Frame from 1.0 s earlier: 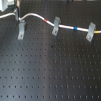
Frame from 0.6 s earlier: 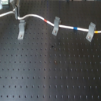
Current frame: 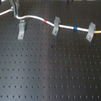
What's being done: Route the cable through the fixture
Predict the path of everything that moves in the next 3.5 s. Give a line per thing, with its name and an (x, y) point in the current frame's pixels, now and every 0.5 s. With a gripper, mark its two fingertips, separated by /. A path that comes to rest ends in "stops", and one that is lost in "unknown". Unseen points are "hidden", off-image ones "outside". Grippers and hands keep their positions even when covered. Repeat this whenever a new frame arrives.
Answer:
white cable with colored bands: (49, 23) (49, 24) (49, 23) (49, 23) (49, 24) (49, 25) stops
robot gripper: (15, 17)/(18, 16) (14, 15)/(16, 15) (14, 24)/(16, 24) (14, 24)/(16, 25) (17, 23)/(19, 24) (15, 18)/(17, 19) (15, 17)/(17, 17) (14, 15)/(17, 15)

